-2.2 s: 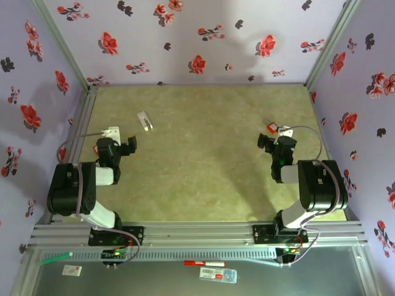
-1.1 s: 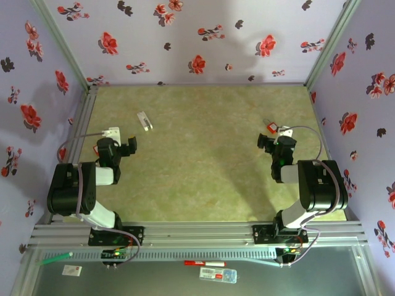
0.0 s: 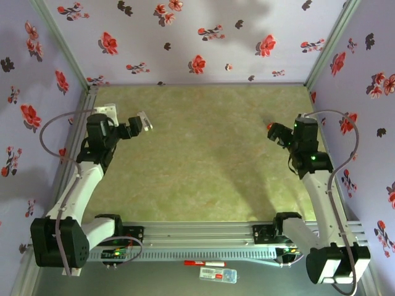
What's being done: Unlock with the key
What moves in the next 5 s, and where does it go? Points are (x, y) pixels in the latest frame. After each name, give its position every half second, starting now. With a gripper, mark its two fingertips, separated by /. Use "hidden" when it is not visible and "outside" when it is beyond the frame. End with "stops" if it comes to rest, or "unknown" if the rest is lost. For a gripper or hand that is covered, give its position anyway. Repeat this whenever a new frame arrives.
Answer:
small silver key with ring: hidden (297, 171) (297, 171) (297, 171) (297, 171) (295, 169) (288, 162) (262, 148) (228, 127) (207, 120) (202, 122)
robot's left gripper: (115, 120)/(137, 118) (142, 129)/(161, 127) (155, 134)/(173, 132) (159, 134)/(176, 131) (161, 131)/(178, 128) (162, 131)/(179, 128) (173, 133)/(189, 132) (186, 129)/(198, 121) (208, 130)/(210, 113) (211, 128)/(209, 111) (207, 122)/(206, 115)
robot's right gripper: (276, 129)/(298, 139) (297, 160)/(308, 177) (296, 165)/(298, 178) (296, 166)/(297, 177) (296, 169)/(297, 177) (298, 172)/(298, 173) (290, 166)/(290, 166) (264, 151)/(264, 151) (223, 120)/(223, 120) (207, 117)/(207, 117) (201, 122)/(201, 122)

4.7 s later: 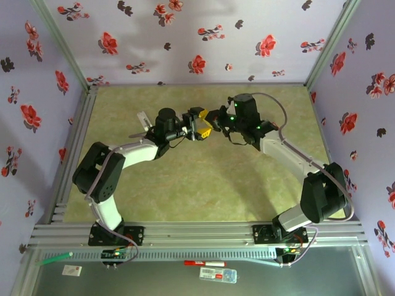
small silver key with ring: (204, 120) (201, 124) (199, 122) (196, 115) (194, 113) (193, 114) (192, 116) (190, 118) (192, 125) (196, 125) (196, 125)
robot's left gripper: (210, 128)/(209, 113) (205, 118)/(205, 116) (201, 116)/(201, 115) (197, 101)/(197, 100) (198, 102)/(198, 102) (198, 103)/(198, 103) (167, 106)/(171, 91) (103, 137)/(117, 122) (95, 152)/(108, 142) (95, 154)/(106, 146) (97, 153)/(103, 149)
robot's right gripper: (204, 119)/(204, 119) (201, 123)/(201, 123) (198, 117)/(203, 126) (193, 113)/(195, 121) (194, 111)/(194, 116) (193, 113)/(193, 113) (193, 115)/(193, 115) (192, 119)/(192, 119) (195, 126)/(195, 126) stops

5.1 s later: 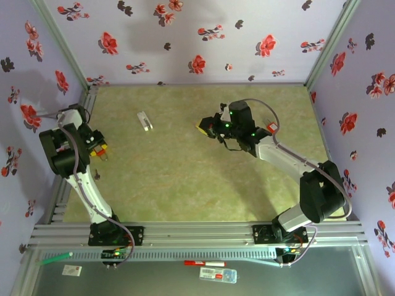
red padlock: (101, 152) hidden (190, 128) (192, 137) (194, 141) (196, 142) (195, 144) (196, 145) (197, 147) stops
small silver key with ring: (196, 125) (223, 120) (222, 128) (207, 139) (206, 142) (206, 142) (206, 145) (207, 146) (207, 147) hidden hidden
robot's left gripper: (98, 153)/(104, 149) (147, 118)/(153, 119) (188, 122)/(188, 130) (193, 133)/(191, 142) (194, 135)/(192, 143) (196, 137)/(195, 146) (196, 138)/(194, 147) (196, 139)/(194, 148) (198, 141)/(196, 150) (199, 146)/(197, 154) (200, 144)/(199, 152)
robot's right gripper: (198, 126)/(198, 126) (224, 119)/(224, 119) (224, 127)/(224, 127) (210, 141)/(210, 141) (207, 142)/(207, 142) (207, 141)/(207, 141) (208, 144)/(208, 144) (208, 145)/(208, 145) (208, 146)/(209, 146) (206, 150)/(206, 150) (205, 146)/(205, 146)

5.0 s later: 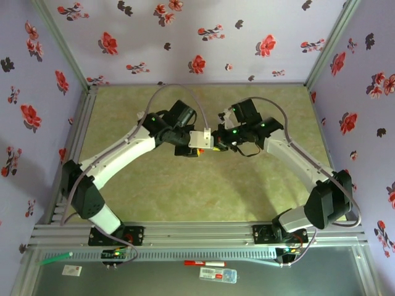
red padlock: (199, 149) (199, 138) (199, 128) (203, 105) (207, 99) (208, 103) (206, 107) (200, 108) (195, 133) (200, 163) (199, 177)
small silver key with ring: hidden hidden (204, 118) (203, 94) (204, 87) (205, 90) (206, 93) (203, 96) (204, 125) (215, 158) (212, 175)
robot's left gripper: (200, 143)/(199, 152) (199, 130)/(200, 138) (201, 129)/(204, 137) (198, 89)/(204, 91) (203, 99)/(209, 98) (204, 102)/(210, 100) (204, 103)/(210, 101) (199, 100)/(205, 100) (191, 131)/(197, 135) (204, 163)/(208, 169) (197, 172)/(203, 187)
robot's right gripper: (205, 146)/(205, 146) (205, 134)/(205, 134) (223, 119)/(225, 134) (221, 125)/(229, 133) (210, 118)/(217, 121) (207, 114)/(208, 114) (208, 121)/(208, 121) (221, 129)/(234, 137) (239, 133)/(252, 144) (245, 134)/(259, 146) (243, 137)/(257, 149)

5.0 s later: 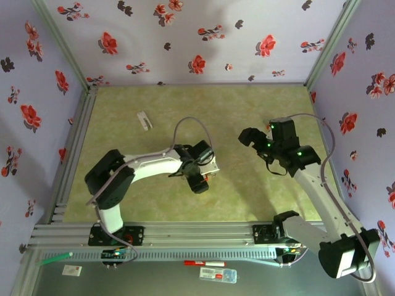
red padlock: (199, 177) (199, 177) (199, 177) (199, 177) (199, 177) (202, 177) (208, 177) (214, 176) (222, 177) (225, 178) (225, 178)
small silver key with ring: (212, 175) (211, 174) hidden hidden (212, 175) (214, 177) (217, 182) (219, 186) (222, 190) stops
robot's left gripper: (196, 172)/(203, 187) (151, 137)/(172, 142) (120, 139)/(142, 135) (111, 146)/(135, 142) (110, 146)/(134, 143) (109, 145)/(134, 143) (108, 144)/(134, 142) (112, 143)/(137, 142) (112, 144)/(137, 142) (113, 144)/(137, 140) (115, 152)/(137, 144)
robot's right gripper: (242, 137)/(257, 149) (217, 153)/(234, 149) (204, 184)/(207, 167) (202, 186)/(201, 170) (200, 183)/(200, 168) (200, 179)/(201, 170) (204, 179)/(208, 174) (212, 176)/(219, 174) (219, 178)/(229, 178) (215, 164)/(234, 165) (230, 140)/(255, 141)

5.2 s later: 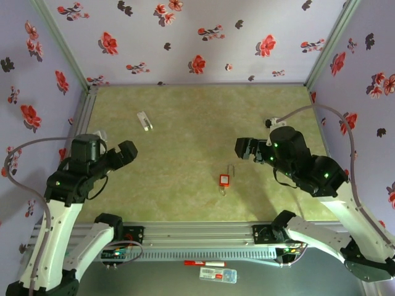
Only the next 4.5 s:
small silver key with ring: hidden hidden (97, 175) (97, 175) (97, 175) (97, 175) (98, 175) (125, 158) (157, 138) (190, 118)
robot's left gripper: (111, 159)/(132, 147) (95, 181)/(116, 164) (93, 191)/(103, 173) (91, 184)/(97, 170) (94, 186)/(99, 176) (96, 183)/(98, 178) (97, 178)/(97, 178) (105, 161)/(105, 161) (144, 132)/(144, 132) (190, 116)/(190, 116)
robot's right gripper: (239, 142)/(263, 143) (234, 155)/(257, 153) (218, 155)/(240, 152) (212, 152)/(233, 150) (212, 153)/(233, 151) (211, 153)/(231, 151) (207, 153)/(227, 152) (208, 142)/(227, 146) (206, 118)/(217, 131) (205, 104)/(204, 123)

